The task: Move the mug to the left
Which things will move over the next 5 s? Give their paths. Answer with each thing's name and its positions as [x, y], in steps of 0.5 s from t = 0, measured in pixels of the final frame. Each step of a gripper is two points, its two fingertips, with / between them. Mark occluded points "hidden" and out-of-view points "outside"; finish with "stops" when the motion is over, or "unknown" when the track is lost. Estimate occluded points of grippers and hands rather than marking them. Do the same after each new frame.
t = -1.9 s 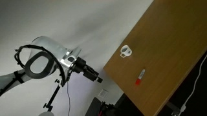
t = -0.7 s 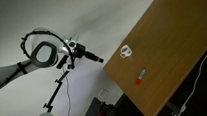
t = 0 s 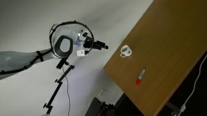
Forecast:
gripper: [108, 47]/[101, 49] [112, 48]/[104, 53] [112, 49]/[105, 54] [112, 47]/[106, 54] [113, 46]/[109, 54] [116, 48]/[112, 55] [118, 49]/[115, 57] [118, 49]/[116, 57] [121, 49]/[119, 57] [122, 47]/[121, 55] [123, 49]/[122, 56]

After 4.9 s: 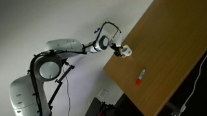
white mug: [126, 51] [126, 51] [126, 51] [126, 51] [126, 51] [126, 51] [126, 51] [125, 53] [123, 55] [121, 58] [120, 62]
gripper: [122, 49]/[122, 56] [124, 51]/[123, 58] [126, 51]/[125, 57] [126, 52]/[126, 56] [126, 53]/[126, 55] [126, 53]/[126, 54] [126, 53]/[126, 54] [124, 55]/[124, 56] [123, 57]/[123, 58] [120, 60]/[120, 61] [119, 65]/[118, 66]

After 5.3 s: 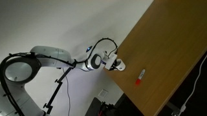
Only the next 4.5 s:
gripper: [118, 68]/[117, 68] [118, 68]/[117, 69] [118, 67]/[118, 68] [118, 68]/[118, 68] [119, 69]/[118, 70] [118, 66]/[116, 70] [117, 66]/[114, 72] [114, 63]/[111, 70] [112, 62]/[107, 70] [110, 63]/[105, 71]

